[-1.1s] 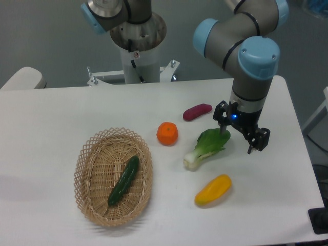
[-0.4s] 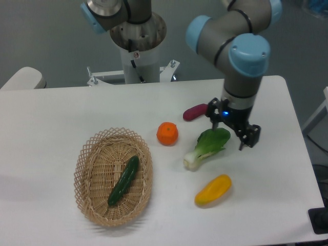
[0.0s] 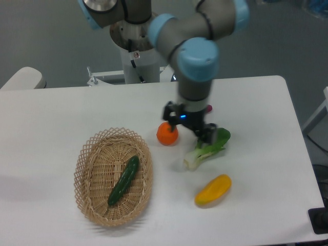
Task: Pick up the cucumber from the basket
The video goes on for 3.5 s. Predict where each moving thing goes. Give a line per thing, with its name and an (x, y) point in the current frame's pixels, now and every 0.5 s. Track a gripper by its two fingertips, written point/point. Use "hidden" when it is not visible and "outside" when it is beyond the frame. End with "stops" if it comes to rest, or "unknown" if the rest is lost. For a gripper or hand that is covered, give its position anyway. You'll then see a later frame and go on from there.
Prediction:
dark green cucumber: (124, 180) (124, 180) (124, 180) (124, 180) (124, 181) (124, 183) (153, 177) (204, 166)
gripper: (209, 145)/(183, 129) (151, 159)/(122, 153) (138, 176)/(112, 165) (137, 179)/(112, 168) (136, 179)/(115, 170) (130, 179)/(123, 176) (151, 184)/(144, 181) (218, 163)/(211, 158)

